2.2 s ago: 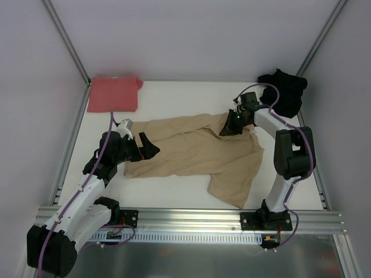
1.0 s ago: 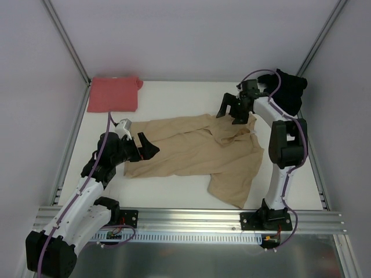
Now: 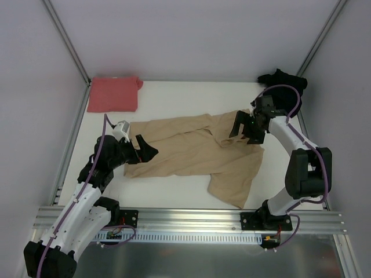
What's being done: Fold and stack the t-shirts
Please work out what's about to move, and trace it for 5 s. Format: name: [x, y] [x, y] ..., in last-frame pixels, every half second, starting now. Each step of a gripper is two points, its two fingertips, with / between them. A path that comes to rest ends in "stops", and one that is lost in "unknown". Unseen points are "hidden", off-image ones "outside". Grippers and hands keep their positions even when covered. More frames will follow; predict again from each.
tan t-shirt: [202, 152] [202, 152] [202, 152] [202, 152] [202, 152] [202, 152] [202, 144] [202, 137] [202, 133] stops
robot's left gripper: [142, 151]/[157, 150] [141, 153]/[157, 152] [141, 153]/[157, 152] [141, 154]/[157, 152] [144, 153]/[160, 148] [146, 162]/[162, 156] [153, 150]/[169, 143] [157, 140]/[172, 132] [158, 128]/[172, 120] [155, 138]/[169, 131] [145, 147]/[162, 141]
robot's right gripper: [231, 136]/[248, 142] [229, 129]/[245, 134] [230, 145]/[247, 151] [235, 143]/[253, 148] [228, 137]/[244, 143] [222, 148]/[238, 154] [219, 142]/[234, 149] [218, 130]/[231, 138] [218, 117]/[231, 126] [222, 125]/[235, 134] [227, 132]/[241, 140]

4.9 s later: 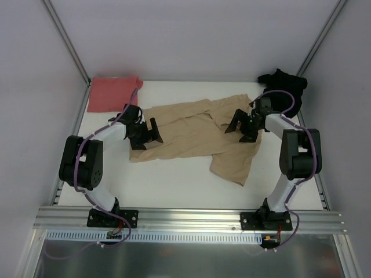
robot's left gripper: [146, 148]/[162, 141] [136, 135]/[152, 133] [137, 155]/[152, 154] [136, 159]/[152, 157] [137, 159]/[152, 157] [137, 159]/[152, 158] [137, 159]/[152, 157] [133, 166]/[149, 158] [126, 166]/[143, 156] [125, 165]/[139, 157] [127, 164]/[139, 157]
robot's right gripper: [226, 132]/[240, 140] [236, 136]/[252, 142] [234, 167]/[250, 174] [232, 173]/[248, 181] [234, 176]/[251, 184] [232, 173]/[242, 179] [239, 181]/[239, 181] [241, 178]/[241, 178] stops

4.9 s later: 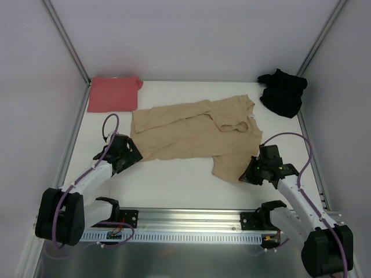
tan t-shirt: [202, 133] [201, 133] [201, 133] [199, 127] [198, 123] [198, 122] stops
robot's left gripper: [126, 165]/[140, 157] [133, 159]/[134, 159] [131, 157]/[132, 157] [130, 140]/[131, 140] [131, 129]/[131, 129] [132, 125]/[132, 125] [123, 121]/[134, 115] [119, 128]/[135, 118] [116, 124]/[133, 113] [116, 129]/[133, 118] [118, 131]/[134, 121]
robot's right gripper: [240, 178]/[240, 178] [240, 178]/[240, 178] [243, 168]/[243, 168] [240, 136]/[240, 136] [237, 102]/[237, 102] [230, 109]/[243, 118] [231, 110]/[245, 120] [222, 117]/[235, 126] [219, 123]/[228, 129] [222, 119]/[222, 119] [214, 100]/[218, 103]

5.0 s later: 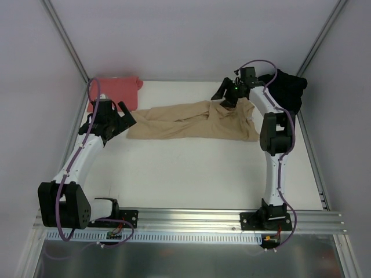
robot's left gripper: [118, 131]/[134, 121] [120, 136]/[136, 125] [123, 135]/[139, 125] [122, 135]/[139, 125] [122, 135]/[139, 125] [122, 136]/[139, 126] stops
robot's right gripper: [212, 99]/[220, 105] [215, 102]/[228, 108] [225, 89]/[241, 93] [219, 114]/[233, 120] [214, 114]/[227, 121] [211, 100]/[223, 108] [211, 99]/[223, 106] [231, 109]/[246, 116] [234, 112]/[249, 118] [242, 118]/[247, 121] [245, 124]/[245, 124]

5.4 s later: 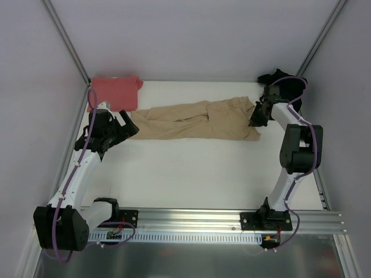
robot's left gripper: [121, 138]/[138, 129] [121, 138]/[138, 129] [134, 127]/[147, 121] [135, 115]/[148, 112] [141, 117]/[144, 117] [140, 119]/[140, 119] [134, 118]/[134, 118] [133, 131]/[134, 130] [132, 129]/[133, 129] [130, 120]/[130, 120] [124, 122]/[141, 118]
robot's right gripper: [251, 125]/[251, 125] [253, 123]/[269, 130] [250, 112]/[267, 120] [244, 120]/[260, 127] [243, 122]/[259, 129] [241, 125]/[258, 132] [240, 127]/[256, 135] [241, 126]/[256, 133] [240, 128]/[256, 135] [240, 129]/[255, 136] [237, 131]/[253, 138]

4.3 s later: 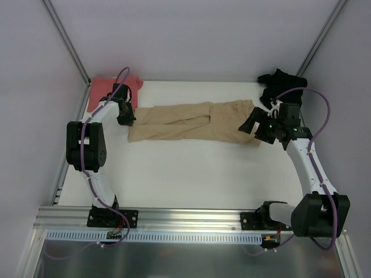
tan t-shirt: [198, 122] [198, 122] [197, 122] [197, 122] [197, 122] [198, 120] [201, 118] [201, 118] [201, 118] [200, 116] [195, 109]
robot's left gripper: [131, 124]/[131, 124] [130, 113]/[131, 113] [123, 122]/[141, 118] [123, 116]/[140, 112] [131, 128]/[147, 123] [135, 134]/[150, 127] [135, 134]/[150, 127] [134, 134]/[150, 126] [131, 126]/[147, 120] [130, 133]/[146, 129] [133, 144]/[148, 141]
robot's right gripper: [240, 129]/[255, 136] [239, 129]/[255, 136] [235, 131]/[250, 138] [227, 129]/[242, 136] [224, 130]/[239, 137] [227, 126]/[241, 134] [236, 120]/[248, 130] [237, 118]/[250, 128] [226, 114]/[239, 123] [225, 116]/[238, 125] [221, 98]/[232, 107]

